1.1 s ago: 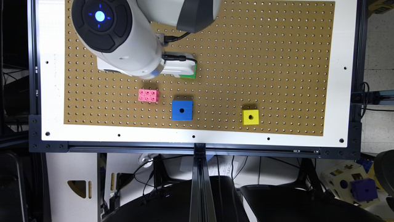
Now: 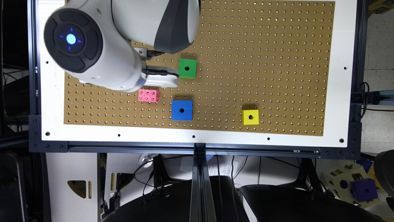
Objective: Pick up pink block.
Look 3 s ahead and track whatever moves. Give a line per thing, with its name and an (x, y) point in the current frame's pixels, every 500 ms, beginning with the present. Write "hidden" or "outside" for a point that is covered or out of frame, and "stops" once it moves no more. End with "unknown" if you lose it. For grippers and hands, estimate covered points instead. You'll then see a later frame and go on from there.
gripper: (147, 83) (135, 95) (142, 95) (147, 95) stops

